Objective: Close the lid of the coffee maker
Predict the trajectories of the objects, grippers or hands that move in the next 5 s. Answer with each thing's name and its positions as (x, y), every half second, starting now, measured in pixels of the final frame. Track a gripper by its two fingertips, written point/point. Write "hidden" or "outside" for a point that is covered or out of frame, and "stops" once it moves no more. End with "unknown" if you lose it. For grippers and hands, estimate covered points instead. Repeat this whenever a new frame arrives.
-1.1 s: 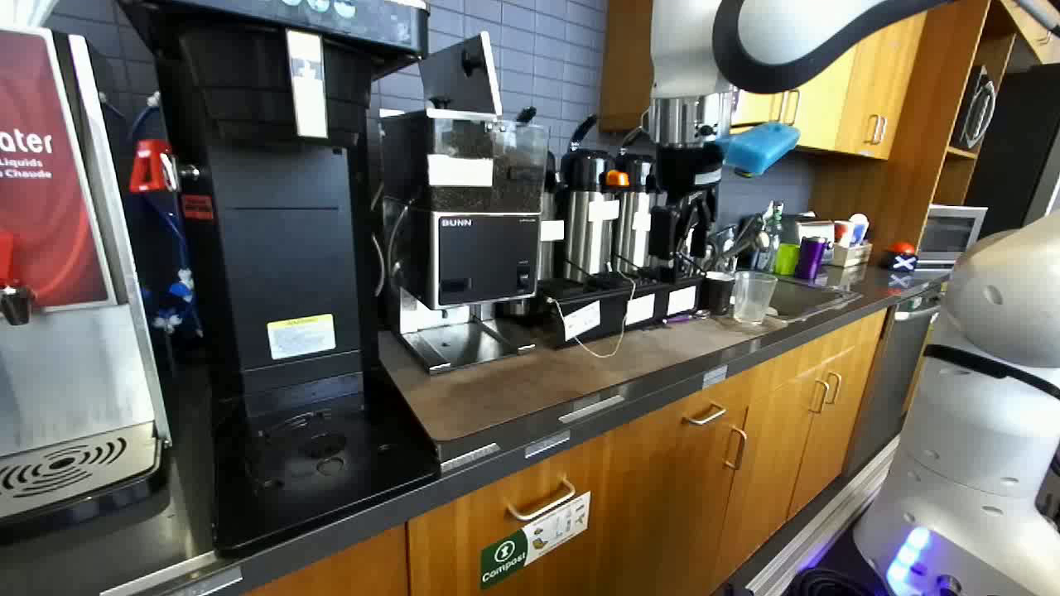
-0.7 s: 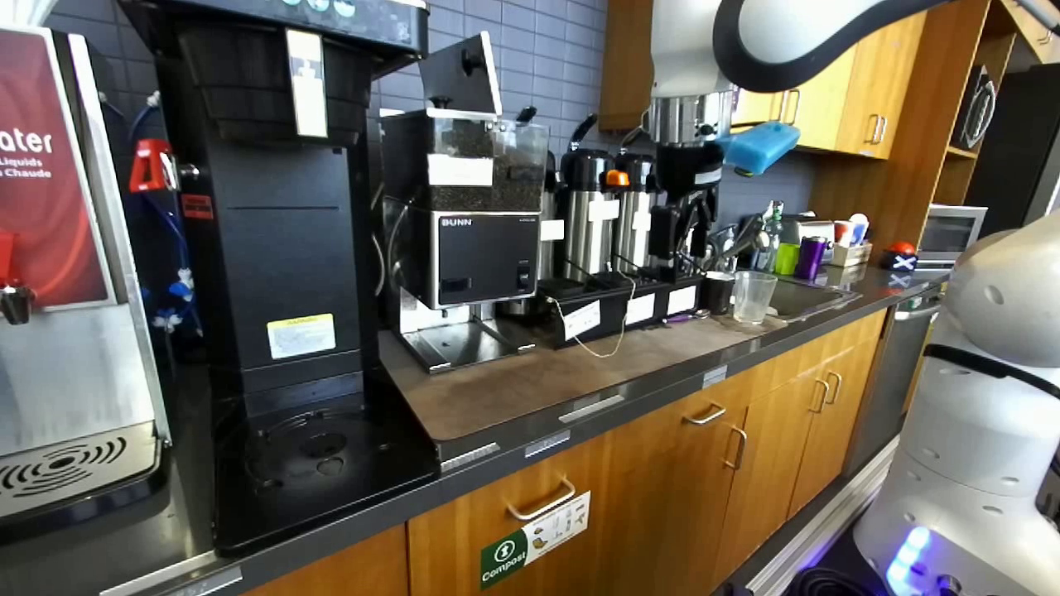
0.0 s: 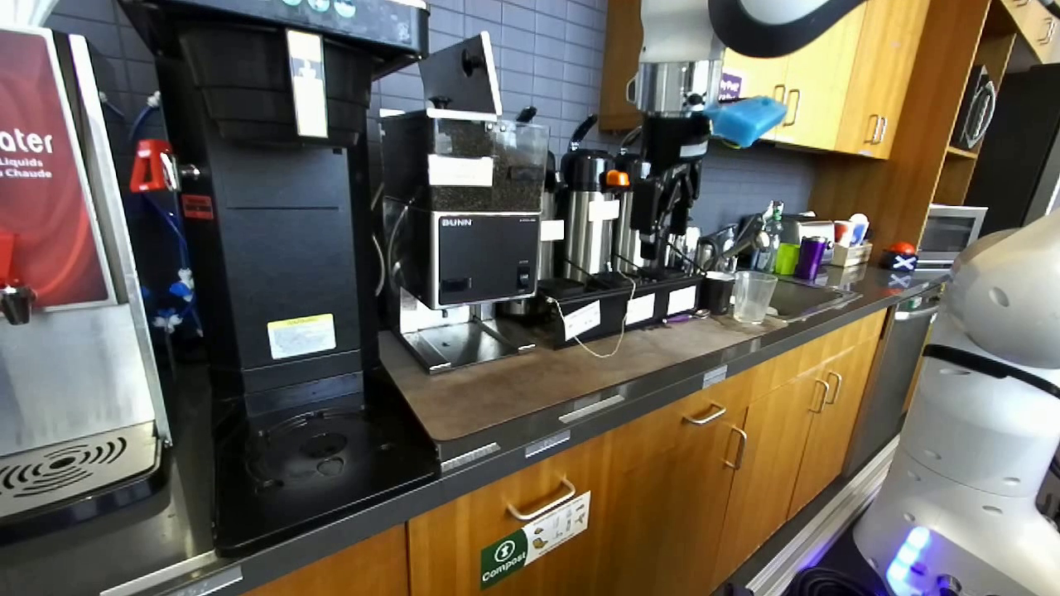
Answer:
black hinged coffee maker lid: (462, 76) (462, 76) (462, 76) (462, 76) (462, 76) (462, 76) (462, 76) (466, 75) (479, 78) (502, 103) (507, 118)
black two-finger gripper: (649, 258)/(677, 252) (604, 189)/(636, 181) (552, 123)/(586, 109) (503, 77)/(541, 69) (467, 37)/(508, 31) (451, 17)/(489, 13) (455, 38)/(487, 35) (443, 49)/(474, 46) (454, 63)/(485, 60) (475, 77)/(505, 72) (500, 86)/(531, 81)

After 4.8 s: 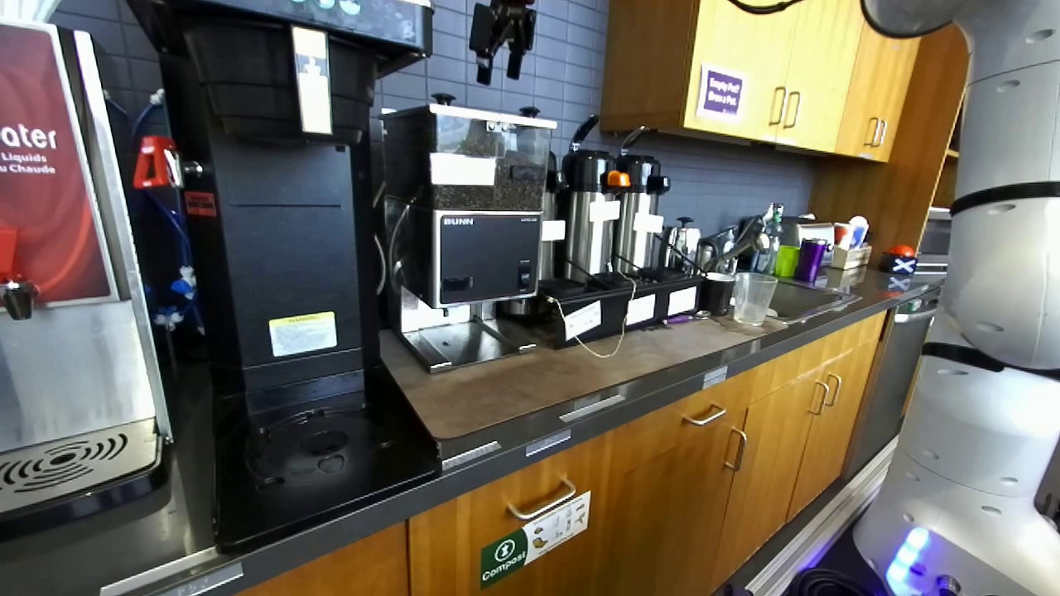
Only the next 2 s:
black two-finger gripper: (484, 83)/(513, 78) (524, 90)/(557, 85) (572, 115)/(607, 108) (633, 165)/(668, 155) (677, 202)/(712, 189)

